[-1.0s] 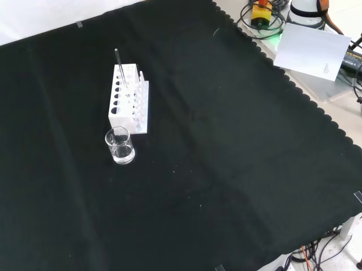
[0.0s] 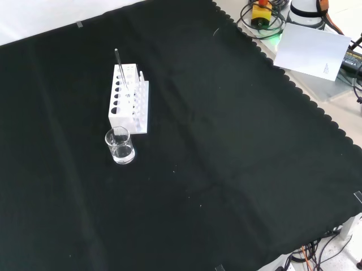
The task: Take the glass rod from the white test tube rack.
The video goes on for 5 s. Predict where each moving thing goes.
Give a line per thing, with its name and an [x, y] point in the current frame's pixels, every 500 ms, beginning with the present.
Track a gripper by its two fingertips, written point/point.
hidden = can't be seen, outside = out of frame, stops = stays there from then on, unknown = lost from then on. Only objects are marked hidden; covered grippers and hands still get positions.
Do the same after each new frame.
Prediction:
robot gripper: outside outside outside outside outside [96, 18]/[131, 21] [99, 32]/[130, 33] [101, 46]/[130, 44] [103, 54]/[131, 51] [105, 57]/[132, 54] [107, 61]/[132, 58]

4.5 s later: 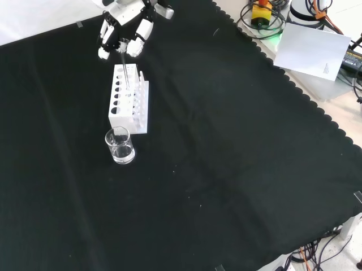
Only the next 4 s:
glass rod: [127, 80] [127, 81] [127, 82] [127, 82] [127, 82] [127, 81] [130, 66] [132, 51] [138, 42]
robot gripper: [105, 57]/[132, 54] [107, 61]/[132, 58] [110, 65]/[132, 62] [113, 65]/[131, 62] [116, 60]/[129, 59] [119, 56]/[127, 55] [121, 39]/[130, 39] [123, 22]/[132, 23] [130, 8]/[139, 10]

